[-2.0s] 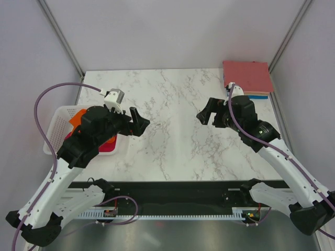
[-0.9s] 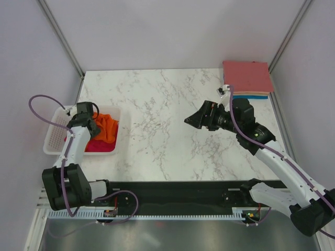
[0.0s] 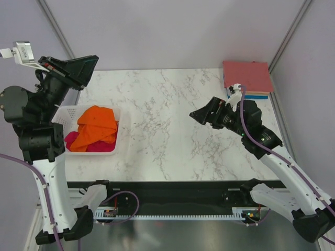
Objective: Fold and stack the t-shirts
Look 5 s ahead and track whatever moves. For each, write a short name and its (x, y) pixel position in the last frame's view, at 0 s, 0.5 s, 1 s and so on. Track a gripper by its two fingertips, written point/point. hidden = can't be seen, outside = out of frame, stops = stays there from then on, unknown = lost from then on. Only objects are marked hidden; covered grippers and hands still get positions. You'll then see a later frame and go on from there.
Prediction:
orange t-shirt: (95, 128) (95, 128) (96, 115) (136, 93) (165, 111) (180, 139) (180, 139) (179, 139) (178, 139) (182, 133) (197, 120)
robot's left gripper: (93, 55)/(97, 55) (96, 131)/(108, 123) (94, 117)/(94, 117) (120, 73)/(120, 73) (164, 117)/(167, 115) (165, 148)/(172, 148) (168, 168)/(175, 168) (170, 164)/(170, 164) (162, 159)/(162, 159) (161, 151)/(161, 151) (149, 102)/(149, 102)
robot's right gripper: (191, 114)/(202, 117) (189, 118)/(202, 120) (188, 120)/(201, 121) (196, 114)/(210, 115) (207, 133)/(222, 137) (202, 141)/(211, 144) (200, 136)/(209, 138) (199, 136)/(206, 137) (194, 137)/(200, 138) (204, 129)/(204, 129) (253, 79)/(253, 79)

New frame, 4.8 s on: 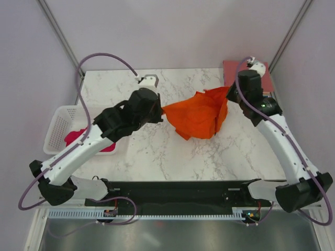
orange t-shirt: (199, 114) (193, 129) (191, 130) (210, 88) (204, 115) (202, 123) (203, 122) (201, 121) (197, 115) stops
robot's left gripper: (163, 112)/(163, 112) (138, 111)/(138, 111) (148, 107)/(148, 107) (162, 50)/(162, 50) (157, 90)/(157, 90) (163, 84)/(165, 84) (186, 122)/(190, 123) (172, 133)/(175, 133) (154, 97)/(158, 97) (186, 146)/(188, 147) (169, 149)/(172, 150)
robot's right gripper: (230, 91)/(230, 91) (257, 84)/(257, 84) (242, 92)/(242, 92) (274, 42)/(274, 42) (227, 132)/(227, 132) (217, 146)/(220, 147) (224, 133)/(228, 135) (226, 126)/(231, 129) (227, 132)/(232, 134) (226, 133)/(230, 134) (225, 133)/(229, 135)

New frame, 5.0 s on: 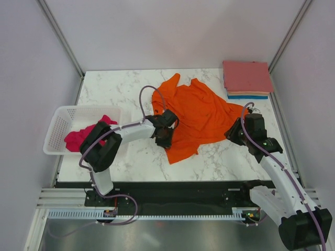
orange t-shirt: (194, 115) (191, 116) (191, 116) (191, 116) (191, 116) (191, 116) (192, 116) (194, 108) (203, 113) (206, 130) (205, 88)
robot's left gripper: (166, 147)/(169, 147) (149, 143)/(154, 143) (145, 157)/(149, 157) (148, 157)/(148, 157) (148, 149)/(148, 149) (149, 148)/(149, 148) (149, 148)/(149, 148) (148, 133)/(148, 133) (126, 97)/(126, 97) (120, 82)/(120, 82) (140, 35)/(140, 35)
robot's right gripper: (225, 134)/(229, 135) (223, 138)/(227, 140) (221, 138)/(225, 140) (225, 137)/(229, 140) (242, 122)/(248, 125) (252, 125)/(256, 129) (252, 124)/(254, 125) (255, 120)/(255, 120) (302, 85)/(302, 85) (294, 77)/(294, 77) (283, 18)/(283, 18)

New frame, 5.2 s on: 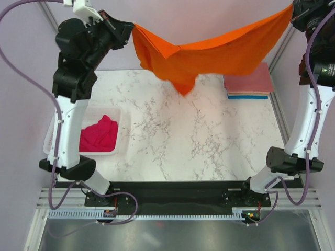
orange t-shirt: (205, 55) (193, 92) (188, 122) (188, 126) (191, 121) (194, 117) (200, 96) (206, 38) (195, 86) (186, 115) (189, 118)
robot's left gripper: (132, 24)/(132, 24) (141, 106)/(141, 106) (138, 146)/(138, 146) (136, 143)/(136, 143) (119, 93)/(119, 93) (95, 72)/(95, 72) (134, 38)/(134, 38) (122, 14)/(122, 14) (136, 107)/(136, 107) (135, 134)/(135, 134) (134, 141)/(134, 141)
robot's right gripper: outside (265, 89)/(265, 89) (250, 145)/(250, 145) (254, 147)/(254, 147) (285, 90)/(285, 90) (293, 66)/(293, 66) (269, 24)/(269, 24) outside (248, 88)/(248, 88) (243, 146)/(243, 146) (253, 150)/(253, 150)

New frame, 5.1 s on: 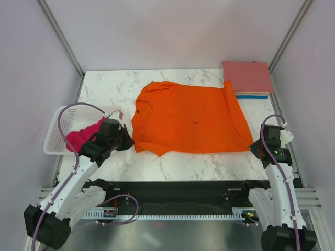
orange t-shirt: (189, 118) (189, 119) (188, 114) (188, 112) stops
robot's left gripper: (134, 142)/(134, 142) (140, 132)/(140, 132) (141, 114)/(141, 114) (140, 106)/(140, 106) (138, 106)/(138, 106) (138, 103)/(138, 103) (138, 103)/(138, 103) (138, 101)/(138, 101) (139, 100)/(141, 100) (155, 121)/(157, 122) (147, 129)/(149, 129)
robot's right gripper: (254, 149)/(254, 149) (249, 147)/(249, 147) (249, 132)/(249, 132) (246, 129)/(246, 129) (242, 123)/(242, 123) (244, 123)/(244, 123) (242, 118)/(242, 118) (243, 114)/(243, 114) (242, 116)/(246, 120) (241, 128)/(246, 133) (244, 133)/(244, 133)

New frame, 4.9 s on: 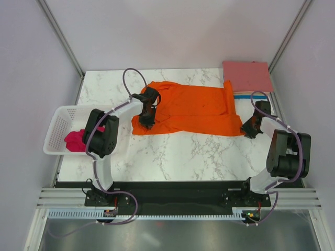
orange t-shirt: (188, 109) (188, 115) (193, 125) (196, 130) (196, 130) (196, 130) (196, 130) (196, 130) (197, 128) (197, 127) (197, 125)
robot's left gripper: (149, 128)/(151, 128) (144, 133)/(146, 133) (142, 148)/(144, 149) (145, 141)/(148, 141) (168, 114)/(170, 115) (168, 112)/(170, 112) (163, 110)/(166, 110) (163, 109)/(165, 110) (162, 107)/(164, 107) (161, 106)/(163, 106) (158, 106)/(161, 106)
robot's right gripper: (242, 132)/(245, 135) (249, 135)/(249, 135) (261, 145)/(261, 145) (259, 139)/(261, 142) (240, 112)/(244, 116) (233, 104)/(238, 106) (231, 105)/(236, 106) (236, 107)/(236, 107) (239, 105)/(240, 106) (241, 105)/(242, 105) (246, 105)/(246, 105)

